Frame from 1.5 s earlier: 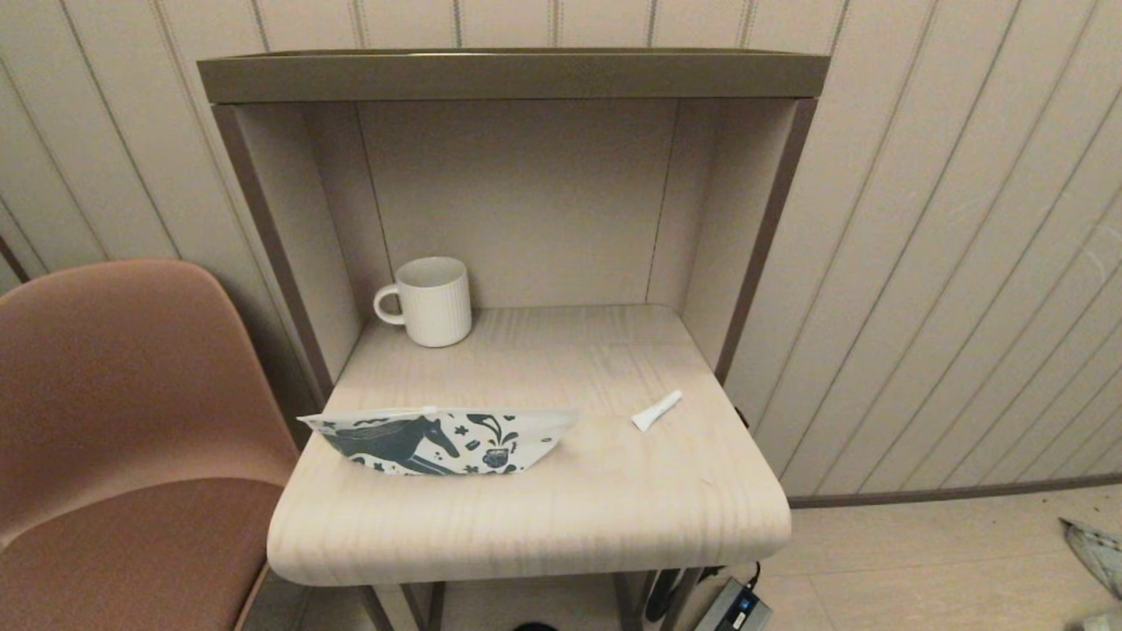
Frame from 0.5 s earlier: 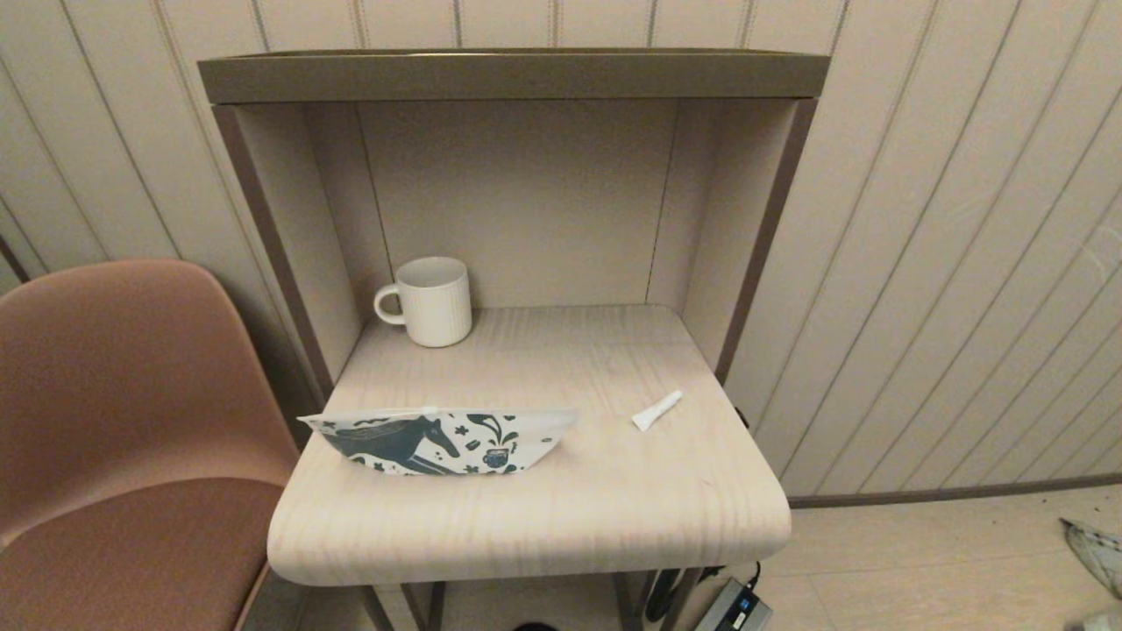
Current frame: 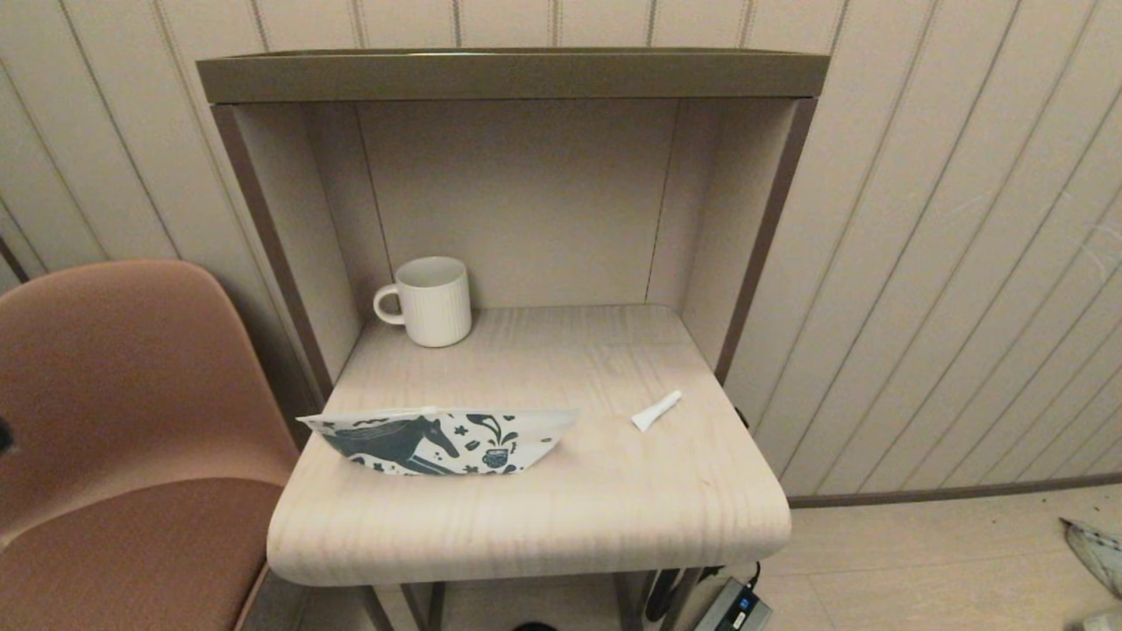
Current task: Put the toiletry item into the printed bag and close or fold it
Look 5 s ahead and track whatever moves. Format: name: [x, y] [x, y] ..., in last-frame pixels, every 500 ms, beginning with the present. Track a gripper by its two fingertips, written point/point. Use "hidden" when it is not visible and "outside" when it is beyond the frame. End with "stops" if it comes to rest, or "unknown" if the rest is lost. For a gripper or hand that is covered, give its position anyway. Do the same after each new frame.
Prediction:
robot's left gripper: outside [193, 444]/[194, 445] [204, 452]/[205, 454] [221, 429]/[231, 462] [256, 386]/[268, 453] [299, 404]/[305, 490] [343, 390]/[347, 478] [376, 378]/[381, 465] [381, 393]/[384, 448] [381, 424]/[382, 426] [379, 430]/[379, 432]

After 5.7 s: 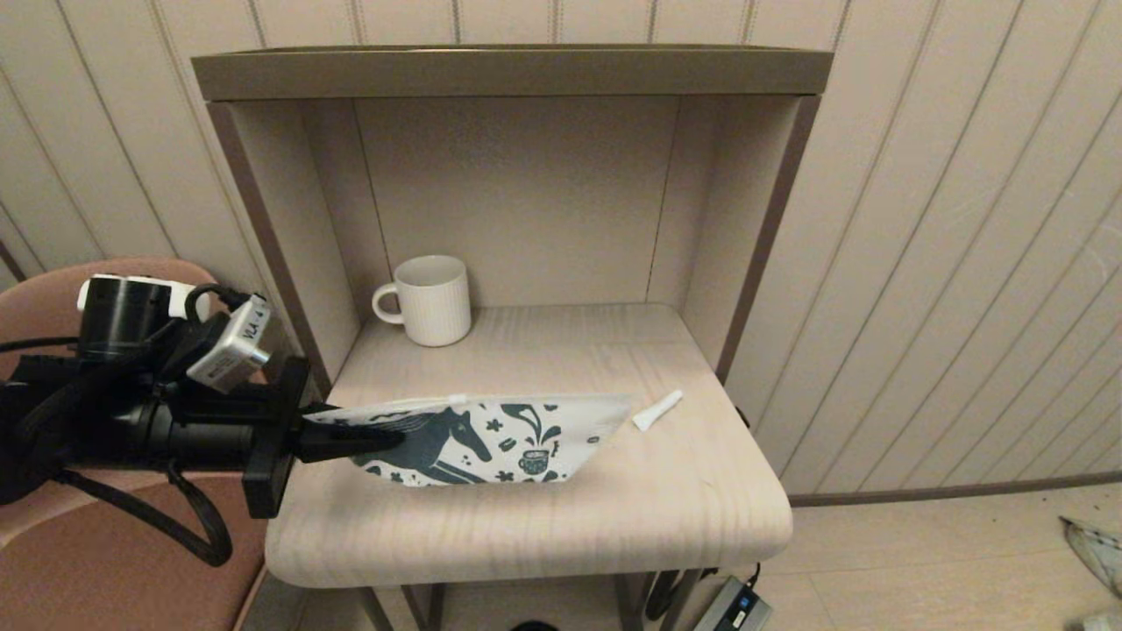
horse-print zip bag: [470, 438] [490, 396] [519, 398] [532, 392] [543, 407] [565, 425] [587, 443] [603, 450] [614, 449] [622, 449] [622, 443]
robot's left gripper: [404, 428]/[404, 431] [425, 377]/[425, 380] [456, 378]/[456, 381] [467, 368]/[467, 371] [473, 381]/[474, 383] [494, 395]/[494, 398] [508, 415]/[508, 417] [525, 420]/[525, 423] [534, 420]/[534, 423] stops
robot's right gripper: outside outside outside outside outside [934, 503]/[926, 489] [719, 494]/[713, 412] [599, 425]/[619, 345] [589, 450]/[602, 356] [619, 465]/[619, 371] [626, 468]/[626, 373]

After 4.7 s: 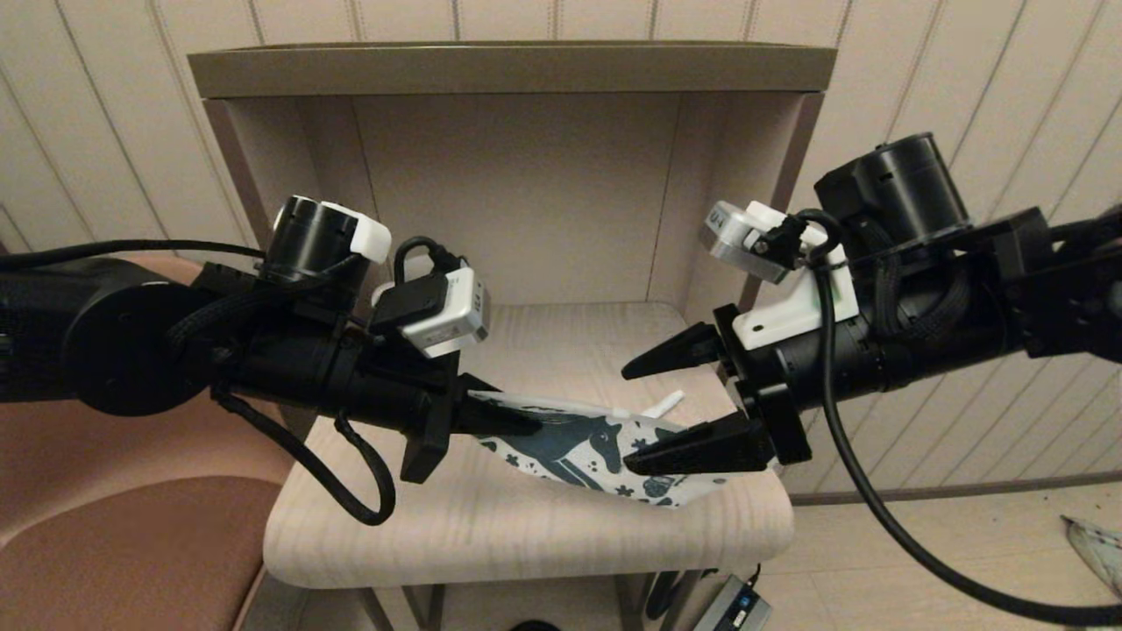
robot's right gripper: [627, 468]/[627, 375] [618, 467]/[620, 372] [588, 437]/[606, 346] [591, 440]/[607, 352] [612, 444]/[625, 359] [610, 433]/[624, 349] [603, 437]/[618, 352] [604, 433]/[616, 365] [608, 400]/[609, 395] [612, 414]/[613, 409] [646, 417]/[647, 412]

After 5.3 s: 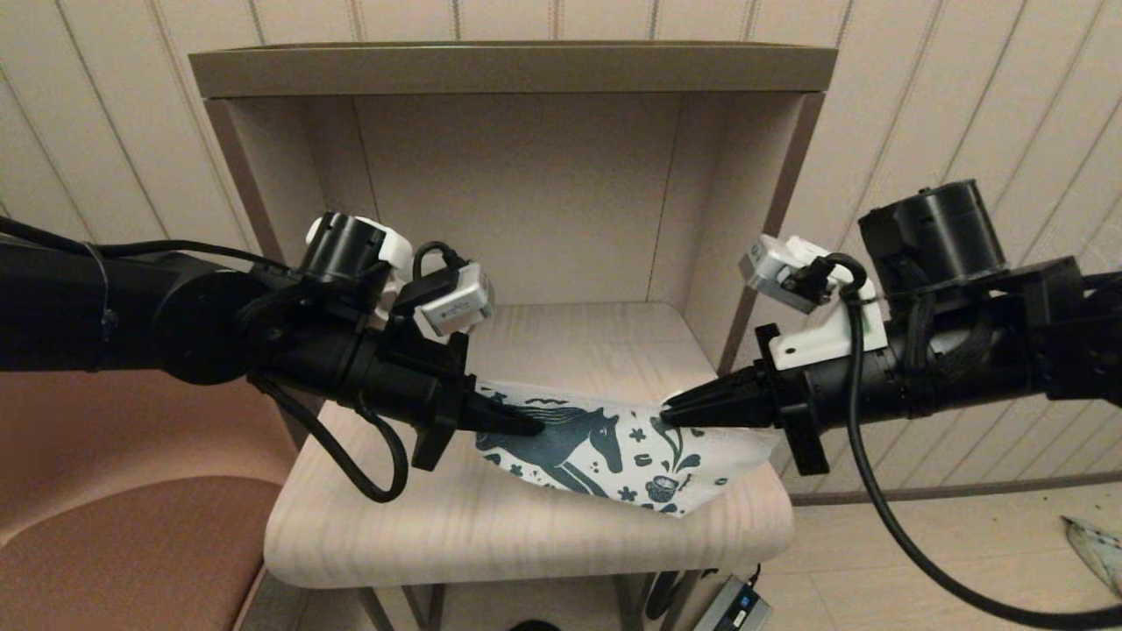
horse-print zip bag: [619, 445] [611, 441] [603, 438] [594, 434] [585, 432] [575, 428] [547, 406] [519, 384] [495, 365] [500, 371] [504, 375]
robot's left gripper: [539, 417]/[539, 419] [535, 411]/[535, 413] [532, 412]/[532, 414] [533, 414]/[533, 416] [528, 424]/[528, 426] [508, 409]/[508, 411] [477, 394]/[478, 396] [443, 362]/[443, 364] [436, 363]/[437, 364] [443, 369]/[443, 370] [446, 371]/[446, 373]
robot's right gripper: [669, 419]/[670, 415] [720, 413]/[720, 408] [732, 423]/[732, 418] [725, 415]/[725, 413] [738, 392]/[738, 390] [747, 379]/[747, 377] [761, 392]/[765, 366] [694, 398]/[741, 378] [626, 404]/[687, 382] [608, 402]/[663, 376] [648, 405]/[710, 380]

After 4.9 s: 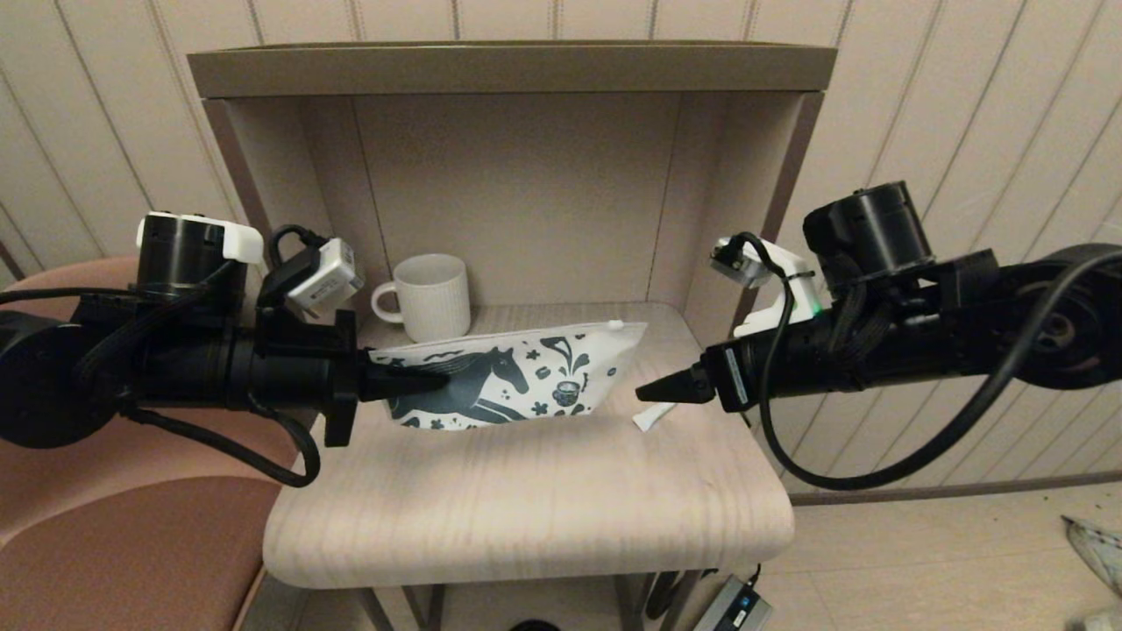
horse-print zip bag: [503, 375] [507, 374] [508, 379] [508, 369] [506, 365] [509, 369] [512, 373] [513, 373] [516, 366] [531, 360] [553, 369]
small white tube: [657, 410] [657, 410] [657, 410] [658, 409] [659, 408] [659, 408] [659, 408] [660, 410] [678, 397] [696, 376] [669, 400]
robot's left gripper: [445, 371]/[446, 373] [447, 366]/[447, 368] [450, 374]/[450, 376] [458, 370]/[458, 372] [460, 371]/[461, 372] [461, 371]/[462, 373] [461, 372]/[462, 374] [462, 369]/[462, 371] [462, 373]/[462, 375] [491, 350]/[492, 352] [533, 361]/[534, 363]
robot's right gripper: [638, 398]/[696, 372] [644, 392]/[718, 378] [618, 410]/[705, 409] [610, 410]/[693, 409] [592, 400]/[670, 400] [621, 412]/[703, 402] [621, 410]/[701, 399] [641, 409]/[668, 405] [663, 396]/[666, 396] [715, 331]/[719, 331] [679, 348]/[683, 349]

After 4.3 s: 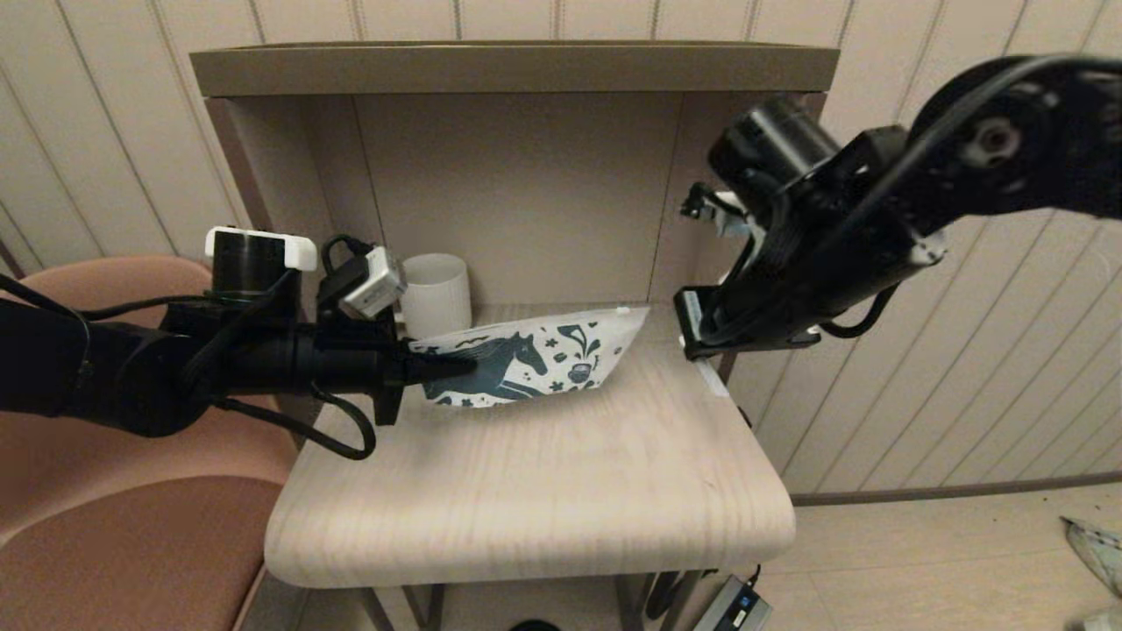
horse-print zip bag: [524, 358] [546, 366] [568, 375] [584, 383] [591, 396] [597, 409] [600, 413] [604, 427] [605, 435] [600, 418] [593, 392]
small white tube: [705, 368] [678, 392] [651, 417] [624, 427] [614, 401] [615, 372] [589, 368] [582, 405] [599, 444] [607, 428] [611, 393]
robot's left gripper: [474, 356]/[475, 358] [526, 348]/[527, 350] [537, 371]/[538, 373] [536, 381]/[537, 383] [543, 394]/[543, 396] [548, 403]/[549, 405] [550, 409]/[551, 411] [548, 419]/[548, 421] [547, 422]/[547, 424] [544, 426]/[544, 428] [543, 388]/[544, 390]
robot's right gripper: [695, 359]/[699, 359] [693, 327]/[698, 328] [656, 400]/[660, 401] [602, 429]/[606, 430] [604, 390]/[608, 391] [614, 352]/[617, 350] [579, 347]/[581, 345] [559, 403]/[561, 401] [588, 449]/[590, 446] [584, 427]/[586, 424] [584, 361]/[587, 361]

